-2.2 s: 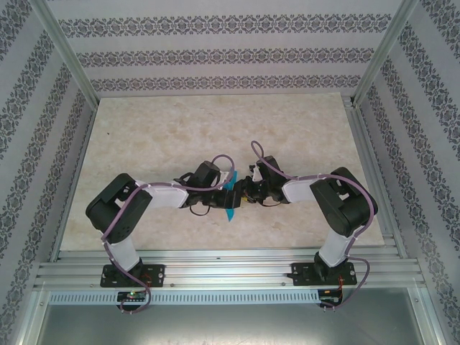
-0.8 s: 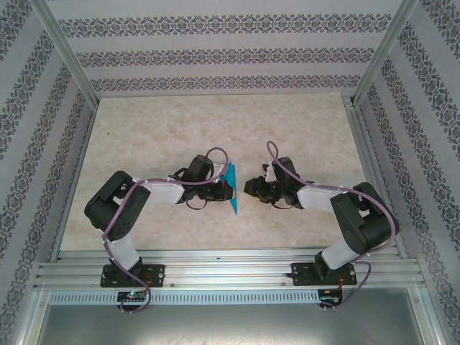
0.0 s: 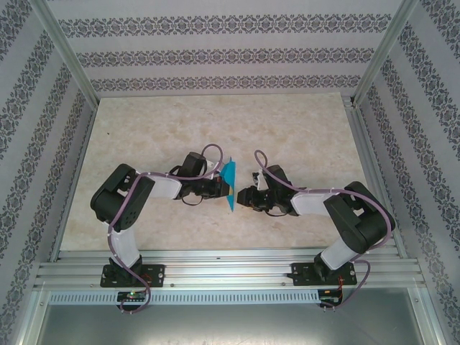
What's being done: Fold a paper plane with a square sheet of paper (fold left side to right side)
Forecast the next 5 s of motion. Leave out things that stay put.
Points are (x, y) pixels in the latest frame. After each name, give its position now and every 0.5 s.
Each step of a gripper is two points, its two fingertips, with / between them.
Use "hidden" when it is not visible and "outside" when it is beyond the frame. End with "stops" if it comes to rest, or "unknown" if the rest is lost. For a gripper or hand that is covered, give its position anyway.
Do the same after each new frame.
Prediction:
robot's left gripper: (231, 193)/(232, 193) (231, 193)/(232, 193) (231, 192)/(231, 192) (230, 191)/(230, 191) (229, 190)/(230, 190) (230, 190)/(230, 189) (229, 189)/(230, 189) (228, 188)/(229, 188) (229, 186)/(229, 186) (227, 185)/(230, 184) (221, 175)/(226, 172)
robot's right gripper: (235, 201)/(241, 203) (229, 199)/(235, 200) (228, 202)/(234, 202) (228, 205)/(233, 205) (234, 199)/(241, 199) (231, 194)/(236, 196) (230, 193)/(234, 195) (231, 195)/(235, 197) (228, 196)/(232, 198) stops

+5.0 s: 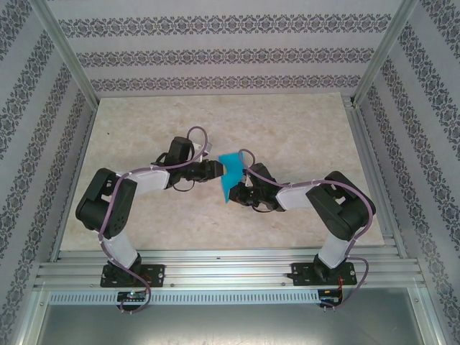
robot's left gripper: (221, 174)/(226, 172) (223, 174)/(226, 173) (225, 181)/(228, 180) (225, 182)/(227, 181) (225, 182)/(227, 181) (225, 182)/(227, 182) (225, 182)/(227, 182) (225, 182)/(226, 182) (226, 182)/(226, 182) (225, 182)/(226, 182) (221, 179)/(225, 178)
robot's right gripper: (229, 197)/(231, 198) (229, 197)/(230, 198) (228, 197)/(231, 198) (233, 188)/(237, 191) (233, 181)/(237, 183) (241, 176)/(245, 179) (244, 178)/(246, 179) (233, 177)/(235, 179) (229, 178)/(231, 180) stops

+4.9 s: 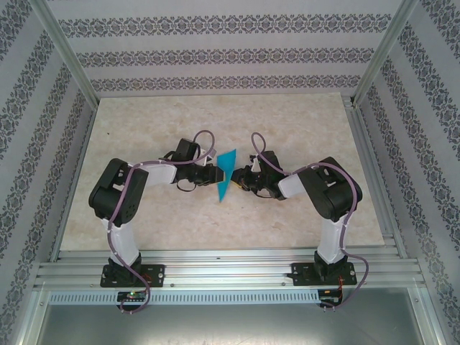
robot's left gripper: (222, 181)/(225, 180) (222, 175)/(224, 175) (223, 182)/(223, 182) (223, 182)/(223, 182) (223, 182)/(223, 181) (221, 179)/(223, 178) (219, 166)/(224, 165) (219, 168)/(225, 167) (223, 167)/(223, 167) (216, 170)/(216, 170) (216, 170)/(217, 169)

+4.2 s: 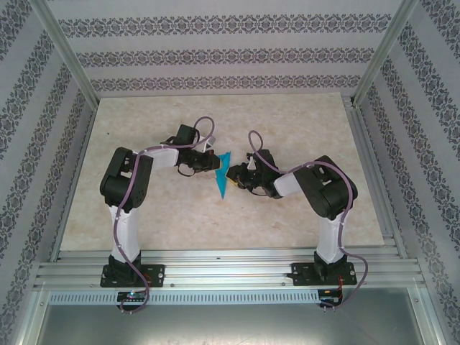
robot's right gripper: (225, 176)/(227, 178) (225, 180)/(230, 183) (217, 176)/(220, 177) (214, 183)/(217, 184) (214, 186)/(216, 187) (214, 187)/(217, 188) (214, 188)/(217, 189) (214, 189)/(217, 190) (215, 182)/(219, 183) stops

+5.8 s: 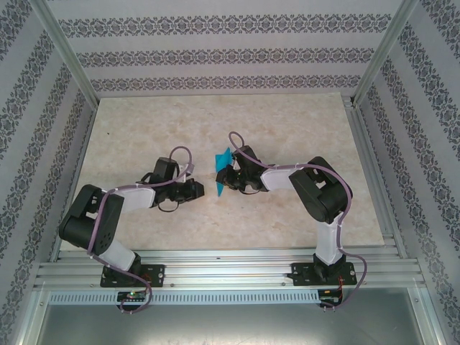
robot's left gripper: (204, 193)/(206, 192) (220, 193)/(221, 193) (221, 191)/(221, 191) (221, 193)/(221, 193) (221, 194)/(221, 194) (221, 194)/(221, 194) (221, 194)/(221, 194) (220, 195)/(220, 195) (219, 196)/(219, 196) stops
robot's right gripper: (217, 181)/(220, 183) (217, 181)/(220, 183) (217, 181)/(220, 183) (218, 180)/(220, 182) (223, 174)/(224, 175) (219, 174)/(220, 174) (220, 172)/(220, 173) (222, 165)/(223, 165) (223, 157)/(224, 158) (230, 152)/(232, 153) (215, 170)/(217, 171)

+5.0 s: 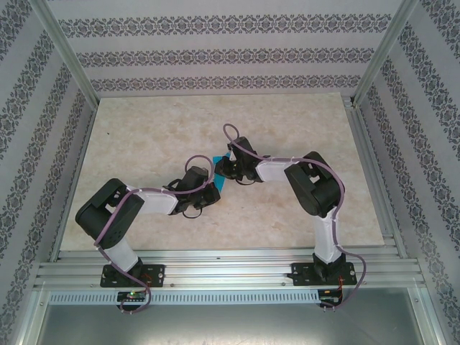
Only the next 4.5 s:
blue folded paper: (221, 172) (220, 174) (220, 175) (220, 176) (222, 177) (224, 178) stops
robot's left gripper: (218, 198)/(218, 198) (218, 203)/(219, 203) (211, 218)/(211, 218) (186, 193)/(188, 193) (181, 187)/(184, 186) (198, 175)/(201, 173) (190, 174)/(195, 171) (174, 189)/(182, 185) (169, 190)/(181, 185) (169, 191)/(181, 186)
robot's right gripper: (216, 170)/(218, 171) (217, 170)/(219, 171) (216, 169)/(219, 170) (219, 163)/(229, 164) (222, 173)/(231, 172) (239, 180)/(248, 179) (218, 167)/(231, 166) (212, 179)/(226, 177) (217, 182)/(230, 179) (221, 182)/(231, 179)

